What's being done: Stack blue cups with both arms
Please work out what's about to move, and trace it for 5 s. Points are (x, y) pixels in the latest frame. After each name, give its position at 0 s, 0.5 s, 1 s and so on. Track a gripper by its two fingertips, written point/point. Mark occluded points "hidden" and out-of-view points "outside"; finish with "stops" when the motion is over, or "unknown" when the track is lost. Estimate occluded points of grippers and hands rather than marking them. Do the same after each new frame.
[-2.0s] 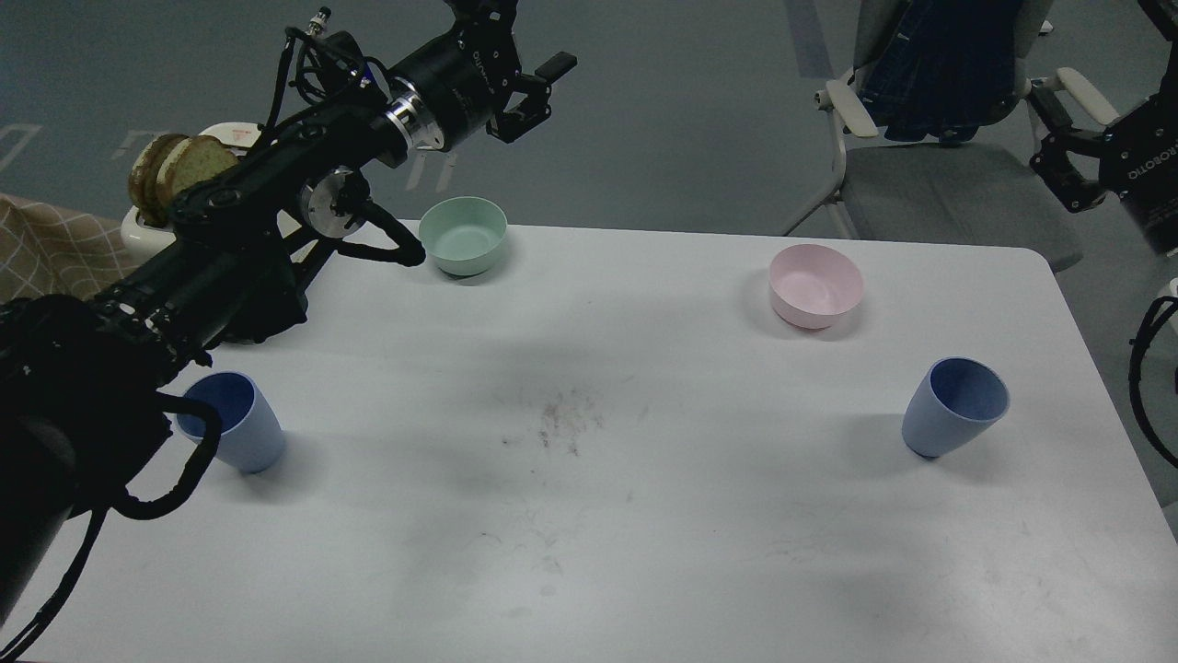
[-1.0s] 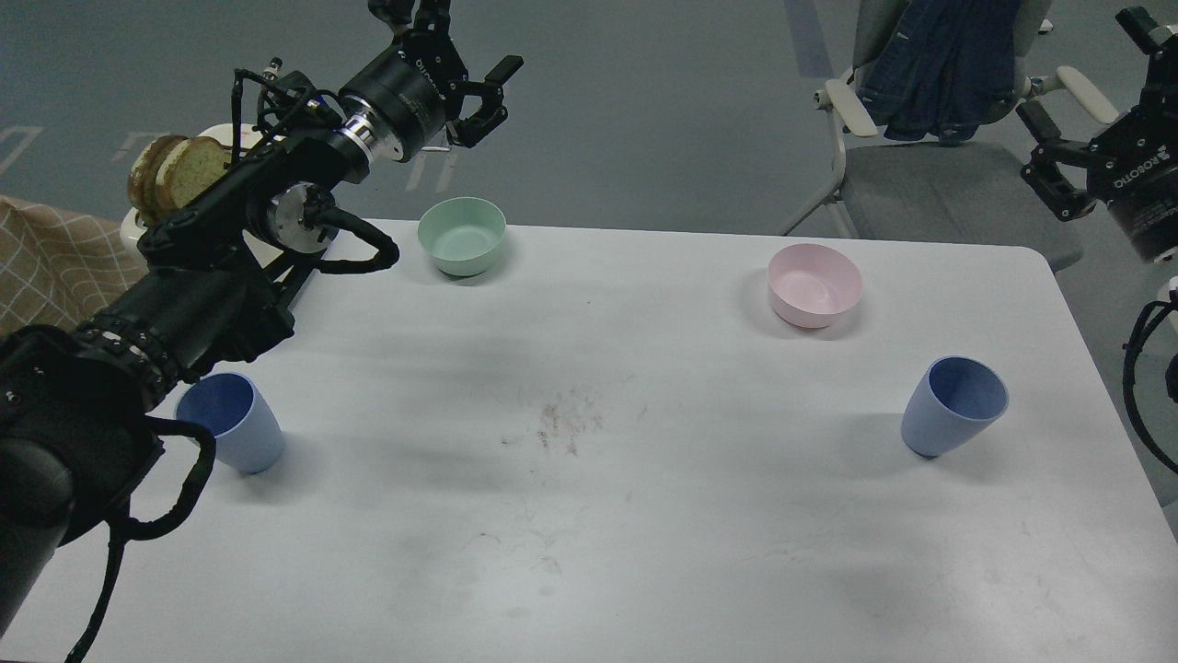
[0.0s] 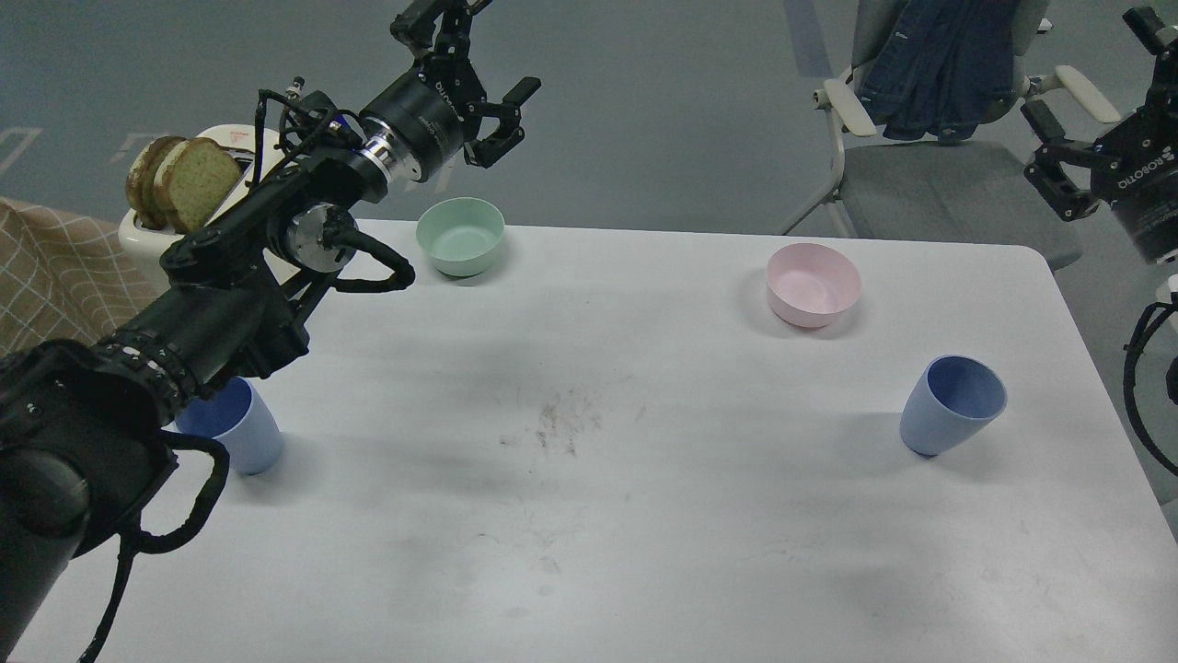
blue cup: (230, 422) (230, 422) (230, 422) (230, 422) (230, 422) (230, 422) (240, 417) (325, 370) (571, 289) (650, 388) (646, 432)
robot's left gripper: outside/(533, 78) outside/(542, 78) (492, 8)/(481, 79) (328, 287)/(281, 273) (241, 391)/(182, 371) (226, 392)/(176, 379) (211, 412)/(211, 412) (236, 386)/(236, 386) (533, 259)/(533, 259) (646, 360)/(646, 360) (643, 403)/(643, 403)
robot's right gripper: (1136, 11)/(1036, 96) (1136, 11)/(1035, 96) (1137, 10)/(1036, 95) (1121, 22)/(1024, 106) (1110, 34)/(1015, 116) (1108, 38)/(1014, 119) (1108, 51)/(1015, 130) (1109, 51)/(1015, 130) outside outside outside

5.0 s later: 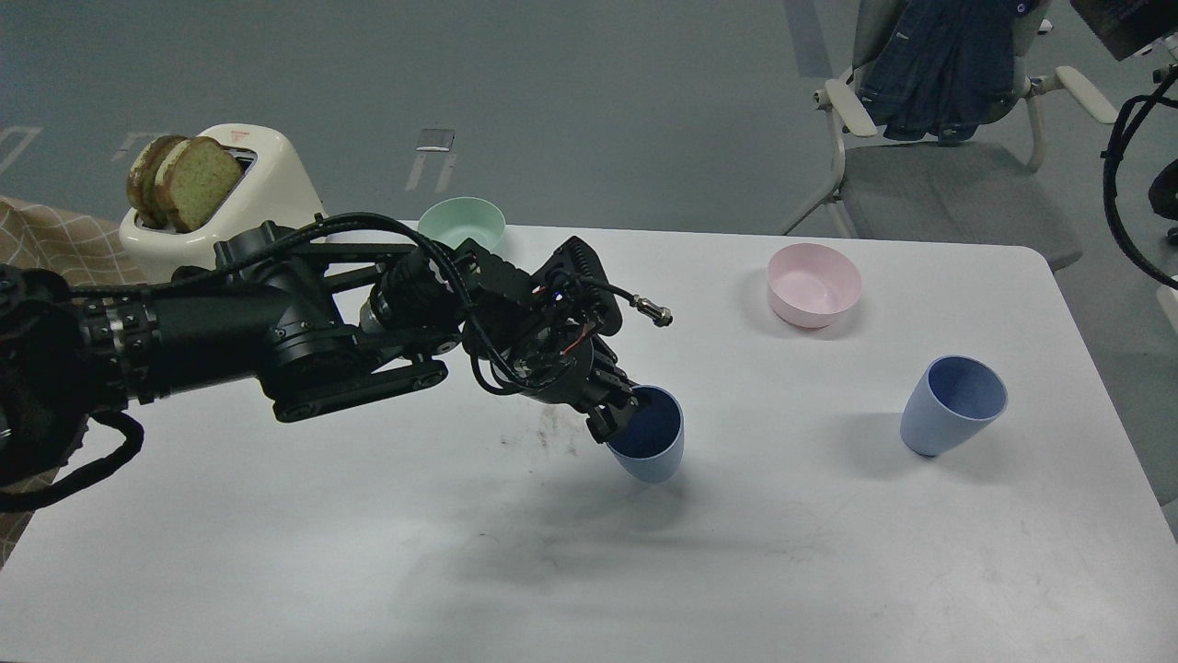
blue cup: (953, 405) (953, 405) (953, 405) (953, 405) (953, 405) (953, 405) (953, 405) (952, 405) (945, 402) (974, 255) (768, 196)
robot's left gripper: (642, 403)/(642, 403) (640, 423)/(632, 403) (675, 376)/(638, 316) (610, 5)/(575, 62) (571, 43)/(554, 111) (605, 59)/(588, 127) (603, 69)/(587, 136) (597, 70)/(583, 138) (595, 68)/(582, 136) (597, 68)/(583, 136) (586, 58)/(573, 128)
robot's right gripper: outside outside outside outside/(1139, 19) (1099, 239)/(1137, 275) (1036, 356)/(1076, 382) (1005, 384)/(1042, 402) (970, 384)/(998, 396) (973, 393)/(973, 393) (1019, 248)/(1019, 248) (789, 152)/(789, 152)

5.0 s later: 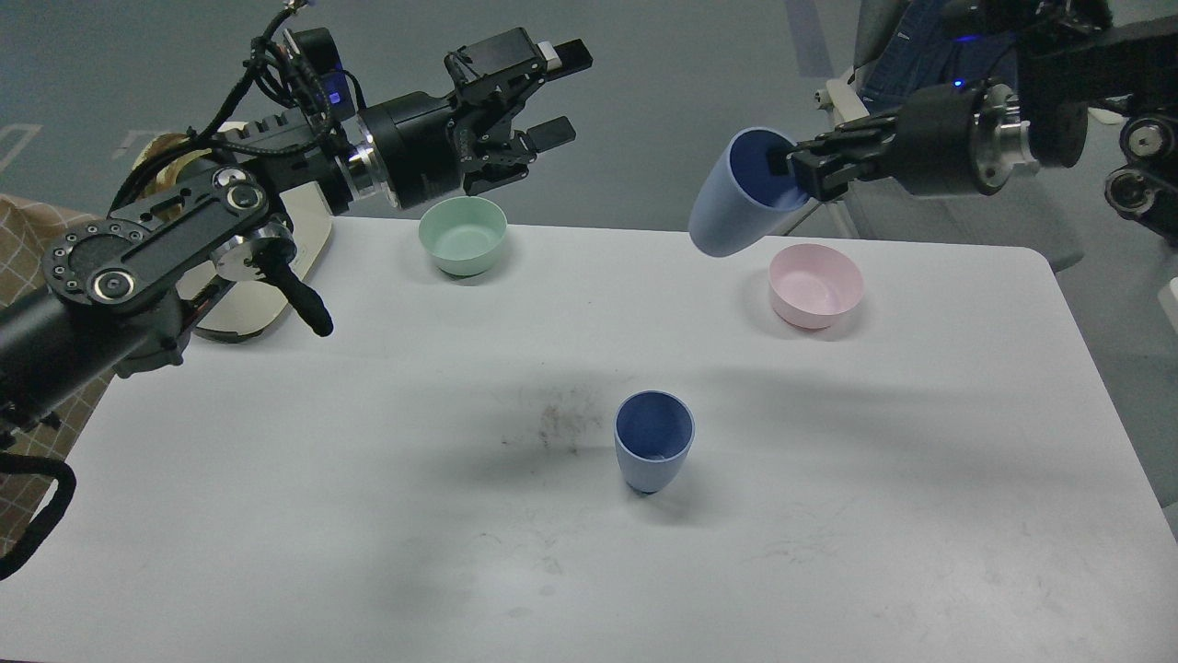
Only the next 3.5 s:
blue cup: (747, 192) (702, 290) (658, 383) (651, 387) (659, 390) (661, 390) (657, 416) (653, 414)
robot's left gripper: (584, 56)/(571, 125) (578, 58)/(565, 126) (574, 55)/(562, 124) (565, 52)/(553, 121) (563, 53)/(552, 123) (561, 49)/(550, 119) (557, 45)/(547, 116) (501, 16)/(505, 95)
robot's right gripper: (768, 163)/(768, 163) (682, 309)/(682, 309) (667, 348)/(667, 348) (654, 354)/(654, 354) (664, 358)/(664, 358) (660, 367)/(674, 345) (660, 343)/(703, 284) outside/(903, 31)

